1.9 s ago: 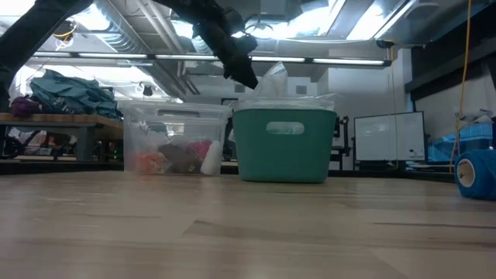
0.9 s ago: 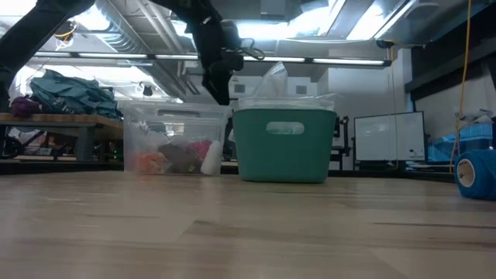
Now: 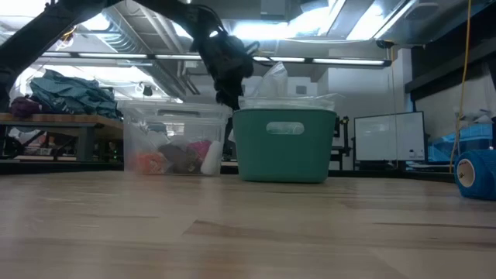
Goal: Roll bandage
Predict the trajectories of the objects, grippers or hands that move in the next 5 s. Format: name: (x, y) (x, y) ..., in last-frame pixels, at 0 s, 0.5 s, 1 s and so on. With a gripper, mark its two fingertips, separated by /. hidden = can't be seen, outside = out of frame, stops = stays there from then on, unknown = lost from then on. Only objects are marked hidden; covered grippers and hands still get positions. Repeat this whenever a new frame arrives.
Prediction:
clear plastic zip bag: (284, 101) (284, 101) (282, 101) (278, 84) (272, 58) (268, 40) (273, 35) (278, 37) (271, 34) stops
robot's left gripper: (242, 114)/(244, 109) (248, 109)/(249, 105) (250, 104)/(250, 103) (243, 71)/(243, 71) (233, 12)/(233, 12) outside outside outside outside stops

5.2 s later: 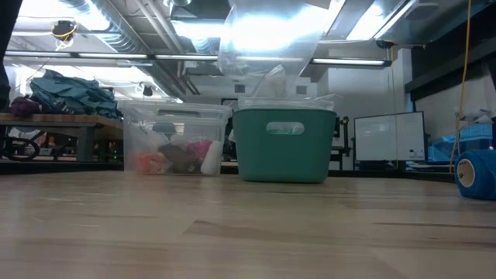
clear plastic zip bag: (274, 33) (274, 32) (272, 32) (273, 33) (276, 33) (277, 34) (277, 36) (277, 36) (296, 27) (353, 4) (348, 30)

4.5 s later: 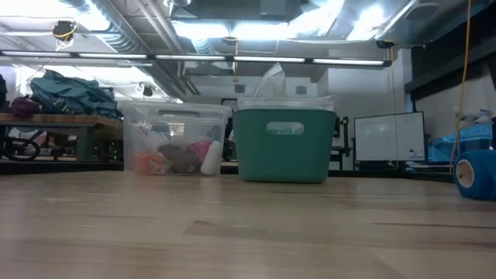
clear plastic zip bag: (353, 4) (348, 30) (344, 56) (336, 70) (322, 68) (309, 66) (303, 68) (299, 72) (298, 73) (291, 72) (288, 74)

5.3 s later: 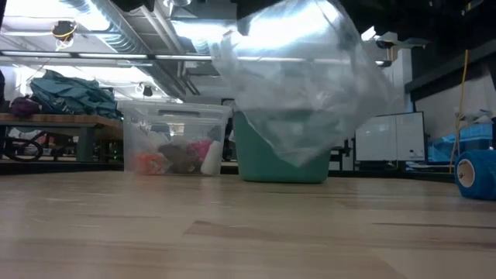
clear plastic zip bag: (302, 78) (301, 79) (299, 81) (300, 81) (302, 83) (307, 88) (308, 90) (300, 78) (297, 75) stops
robot's right gripper: outside outside outside/(322, 2) outside/(322, 2) outside/(323, 1) outside/(329, 1) (329, 3)/(327, 6) (323, 4)/(321, 6) outside outside outside

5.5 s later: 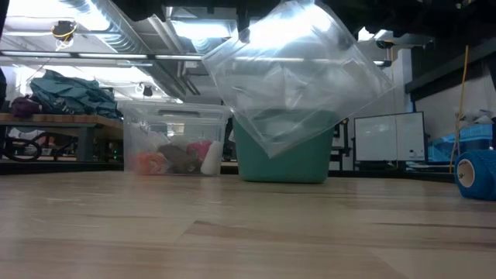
clear plastic zip bag: (295, 76) (295, 76) (291, 76) (287, 77) (285, 75) (283, 73) (283, 72) (279, 71) (267, 65) (272, 67) (273, 68)
robot's right gripper: outside/(316, 1) (316, 0)/(315, 3) (315, 5)/(314, 8) (318, 10)/(316, 13) (318, 2)/(317, 5) outside/(315, 2) outside/(314, 2) (315, 5)/(314, 8) (315, 11)/(314, 13) (316, 3)/(315, 5) (313, 4)/(312, 7)

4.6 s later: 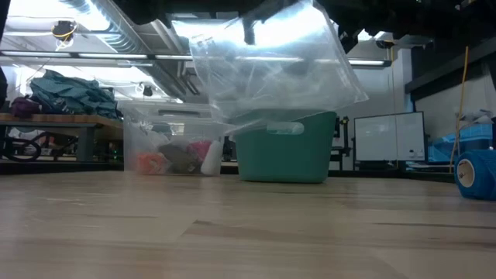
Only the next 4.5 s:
clear plastic zip bag: (273, 67) (273, 70) (274, 74) (275, 71) (272, 62) (266, 53) (265, 51) (266, 54) (269, 59) (271, 57)
robot's left gripper: outside outside (308, 1)/outside outside outside outside outside outside outside outside
robot's right gripper: (316, 2)/(314, 5) (312, 8)/(310, 11) (310, 5)/(309, 8) (310, 5)/(309, 7) (311, 6)/(310, 9) (324, 19)/(322, 22) (345, 45)/(343, 48) (352, 58)/(349, 61) (350, 33)/(330, 58) (333, 16)/(317, 36)

